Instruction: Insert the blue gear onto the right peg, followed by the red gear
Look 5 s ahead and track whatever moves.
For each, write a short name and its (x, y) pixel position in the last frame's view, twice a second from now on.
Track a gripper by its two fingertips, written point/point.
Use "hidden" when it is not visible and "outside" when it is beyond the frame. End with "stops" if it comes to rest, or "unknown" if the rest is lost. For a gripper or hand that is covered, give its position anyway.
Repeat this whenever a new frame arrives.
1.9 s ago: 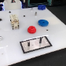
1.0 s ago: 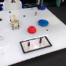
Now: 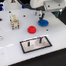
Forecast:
blue gear: (43, 23) (43, 23) (43, 23) (43, 23) (44, 23) (45, 22) (47, 19) (46, 21) (46, 24) (44, 30) (41, 35)
robot gripper with green pads: (42, 20)/(57, 17) (40, 25)/(54, 23) (39, 25)/(52, 22) (38, 25)/(51, 23) (40, 25)/(49, 23) (41, 24)/(50, 22) (42, 21)/(52, 19) (41, 23)/(52, 21) (40, 26)/(52, 24) (38, 33)/(50, 30) (35, 37)/(48, 35)

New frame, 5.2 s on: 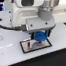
blue gear: (40, 36) (41, 36) (40, 36) (40, 36) (41, 36) (41, 37) (42, 36) (41, 37) stops
robot gripper with green pads: (34, 39)/(47, 36) (34, 38)/(47, 36) (34, 38)/(47, 36) (34, 39)/(47, 36) (35, 38)/(48, 36) (35, 39)/(47, 37) (35, 39)/(48, 36) (35, 40)/(48, 37) stops

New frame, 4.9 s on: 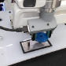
blue gear: (41, 37) (42, 36) (42, 37) (42, 38) (41, 39) (41, 40) (41, 41) (41, 41) (41, 42) stops
robot gripper with green pads: (35, 40)/(48, 38) (36, 39)/(48, 37) (35, 39)/(48, 37) (35, 40)/(48, 38) (35, 42)/(48, 39) (35, 43)/(48, 40) (35, 44)/(48, 41) (35, 44)/(47, 42) (33, 45)/(49, 41) (32, 42)/(50, 38) (31, 34)/(49, 31)

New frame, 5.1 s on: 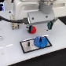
red gear: (32, 30) (32, 30) (32, 30) (32, 30) (32, 30) (32, 30) (33, 30) (34, 28) (36, 26) (38, 26) (41, 30)
robot gripper with green pads: (31, 32)/(49, 29) (27, 28)/(44, 25) (26, 29)/(42, 26) (25, 30)/(42, 28) (25, 32)/(41, 29) (25, 32)/(41, 30) (27, 32)/(40, 30) (30, 30)/(38, 29) (32, 28)/(40, 27) (34, 29)/(43, 27) (36, 33)/(46, 31)

